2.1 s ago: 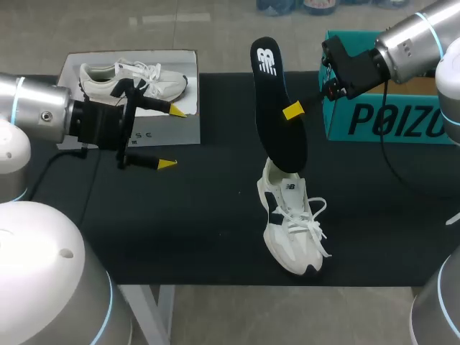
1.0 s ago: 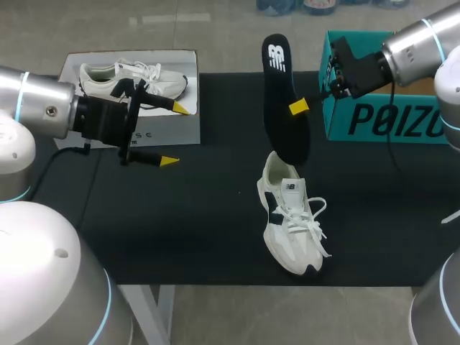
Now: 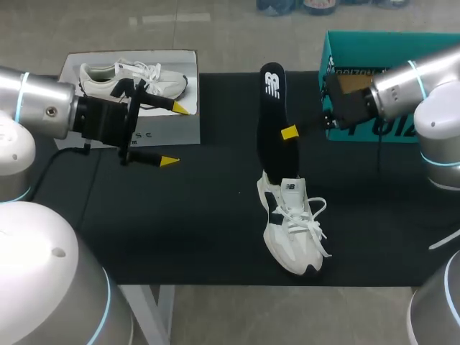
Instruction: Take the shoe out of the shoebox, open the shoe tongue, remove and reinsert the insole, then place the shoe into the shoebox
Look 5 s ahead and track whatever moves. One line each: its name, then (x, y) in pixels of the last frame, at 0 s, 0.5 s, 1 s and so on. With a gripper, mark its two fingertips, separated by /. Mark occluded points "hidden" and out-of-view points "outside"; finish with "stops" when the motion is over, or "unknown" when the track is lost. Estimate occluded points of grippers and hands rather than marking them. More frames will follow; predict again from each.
black insole: (277, 127) (279, 137) (280, 146) (282, 156) (284, 168) (285, 171) (285, 175) (287, 184) (287, 192) (289, 200) (290, 208)
robot's right gripper: (282, 136)/(283, 136) (283, 146)/(284, 146) (286, 145)/(287, 145) (289, 162)/(289, 162) (291, 180)/(292, 180) (284, 172)/(289, 170) (287, 160)/(288, 160) (290, 180)/(290, 180) (286, 180)/(288, 179) (285, 169)/(286, 169) (290, 188)/(290, 188)

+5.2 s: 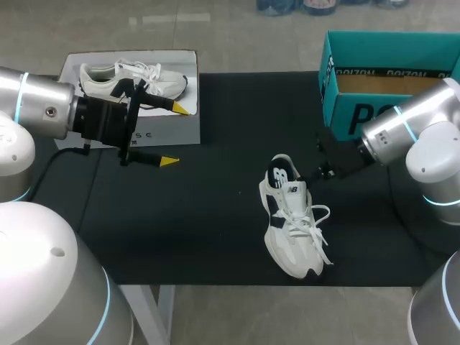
robot's right gripper: (288, 193)/(289, 193) (285, 177)/(289, 176) (286, 177)/(286, 177) (287, 187)/(288, 187) (283, 165)/(295, 163) (284, 167)/(309, 164) (282, 168)/(315, 160) (287, 168)/(297, 165) (282, 177)/(282, 177) (281, 194)/(281, 194) (283, 180)/(283, 180)

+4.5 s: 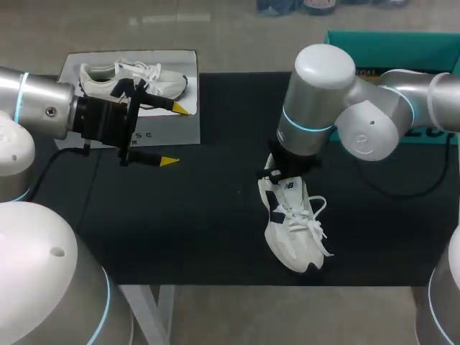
robot's right gripper: (281, 194)/(281, 194) (283, 180)/(283, 180) (283, 184)/(291, 182) (267, 186)/(298, 180) (270, 169)/(304, 162) (293, 188)/(308, 185) (292, 190)/(292, 190) (281, 182)/(282, 182) (282, 185)/(282, 185) (279, 180)/(279, 180) (279, 161)/(279, 161)

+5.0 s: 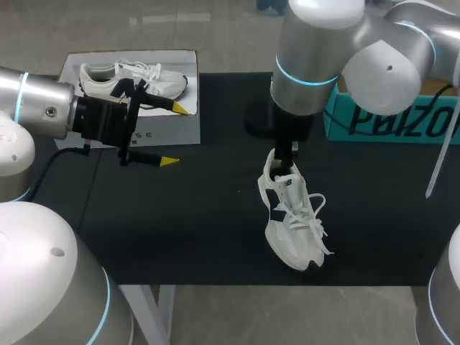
black insole: hidden hidden (293, 214) (293, 214) (293, 214) (292, 216) (291, 219) (287, 199) (312, 141) (324, 123) (323, 123)
white sneaker: (291, 211) (291, 211) (291, 211) (291, 211) (291, 212) (291, 213) (290, 215) (287, 196) (313, 134) (326, 117) (334, 107)
robot's right gripper: (279, 161)/(279, 161) (279, 166)/(278, 156) (281, 156)/(279, 143) (281, 158)/(279, 146) (278, 164)/(276, 153) (279, 165)/(278, 155) (280, 161)/(280, 159) (288, 134)/(288, 131) (342, 60)/(343, 57) (346, 53)/(348, 50) (364, 44)/(366, 41)

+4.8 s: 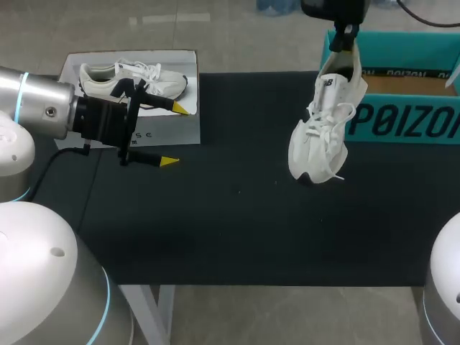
white sneaker: (325, 117) (346, 91) (368, 64) (384, 45) (395, 51) (400, 58) (401, 68) (402, 72) (401, 68) (403, 72) (402, 83)
robot's right gripper: (347, 53)/(348, 50) (395, 27)/(398, 24) (434, 24)/(438, 23) (451, 18)/(455, 18) outside outside outside outside (459, 49)/outside outside (459, 66)/outside

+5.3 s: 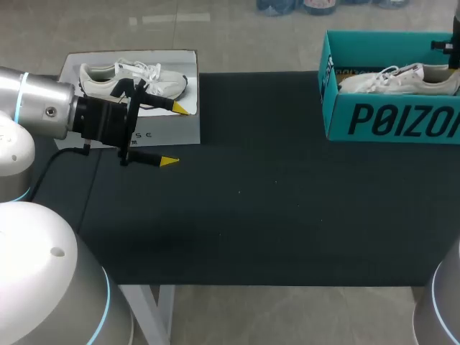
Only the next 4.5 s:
white sneaker: (400, 88) (400, 101) (400, 105) (400, 109) stops
robot's left gripper: (187, 117)/(177, 158) (187, 117)/(177, 158) (187, 117)/(177, 158) (187, 117)/(177, 158) (187, 117)/(177, 158) (187, 117)/(177, 158) (187, 117)/(177, 158) (165, 112)/(146, 148) (113, 121)/(84, 142) (113, 124)/(77, 128)
robot's right gripper: (455, 73)/(458, 73) (454, 87)/(457, 87) (452, 96)/(455, 96) (450, 101)/(453, 101) (442, 91)/outside (427, 72)/outside (429, 71)/outside stops

